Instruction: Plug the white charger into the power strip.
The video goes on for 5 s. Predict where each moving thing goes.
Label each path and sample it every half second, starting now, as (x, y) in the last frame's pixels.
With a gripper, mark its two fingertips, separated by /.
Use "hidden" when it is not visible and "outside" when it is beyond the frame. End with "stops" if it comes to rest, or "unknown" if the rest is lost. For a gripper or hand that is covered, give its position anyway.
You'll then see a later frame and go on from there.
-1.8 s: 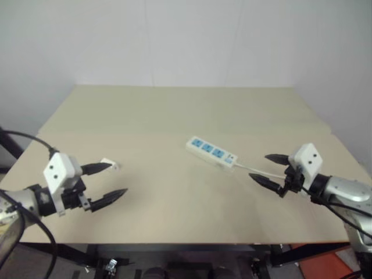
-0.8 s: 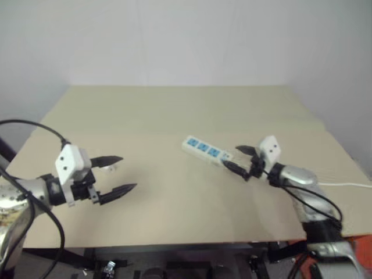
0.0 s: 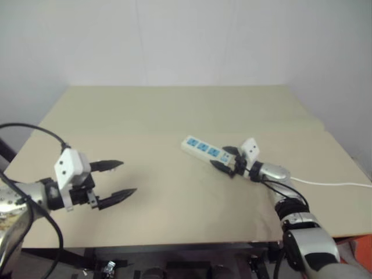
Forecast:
white power strip with blue sockets: (207, 152) (204, 152) (198, 154) (184, 175) (174, 194) (172, 196) (172, 194) (173, 192) (174, 190) (174, 188) (176, 186)
white charger: (106, 166) (103, 167) (101, 168) stops
left gripper: (124, 163)/(138, 189) (124, 162)/(137, 189) (124, 163)/(137, 190) (123, 154)/(133, 182) (116, 141)/(116, 168) (103, 159)/(92, 180) (102, 164)/(91, 182) (105, 164)/(98, 179) (105, 163)/(99, 176) (103, 163)/(94, 176) (102, 164)/(94, 177)
right gripper: (221, 148)/(209, 160) (221, 152)/(208, 163) (217, 155)/(205, 168) (207, 169)/(199, 189) (197, 183)/(193, 207) (194, 185)/(191, 208) (195, 183)/(191, 207) (196, 182)/(191, 205) (197, 181)/(191, 203) stops

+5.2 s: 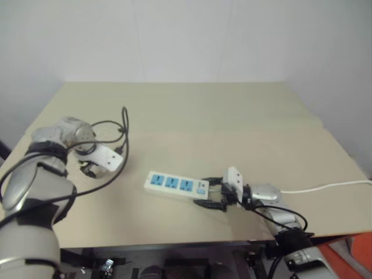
white power strip with blue sockets: (177, 186) (176, 191) (175, 196) stops
white charger: (100, 169) (124, 150) (148, 131) (173, 160) (178, 168) (185, 185) (184, 188) (183, 189) (182, 190) (183, 192) (182, 193)
left gripper: (103, 165)/(96, 177) (129, 145)/(126, 156) (156, 125)/(156, 136) (181, 150)/(181, 160) (187, 158)/(188, 169) (194, 177)/(195, 187) (192, 179)/(193, 189) (191, 181)/(191, 191) (189, 183)/(189, 192) (191, 185)/(191, 195) (190, 187)/(190, 197)
right gripper: (200, 180)/(193, 201) (199, 183)/(193, 205) (198, 186)/(193, 210) (195, 186)/(192, 210) stops

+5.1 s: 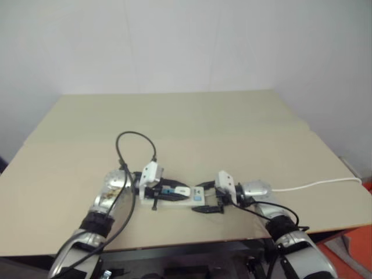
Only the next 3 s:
left gripper: (189, 187)/(190, 198) (185, 189)/(186, 202) (180, 192)/(181, 207) (172, 191)/(173, 213) (163, 186)/(160, 214) (144, 180)/(138, 209) (116, 171)/(117, 200)
right gripper: (195, 186)/(191, 209) (192, 187)/(189, 210) (189, 189)/(186, 212) (189, 188)/(187, 212) (189, 187)/(187, 211) (224, 171)/(220, 196) (267, 166)/(258, 191)

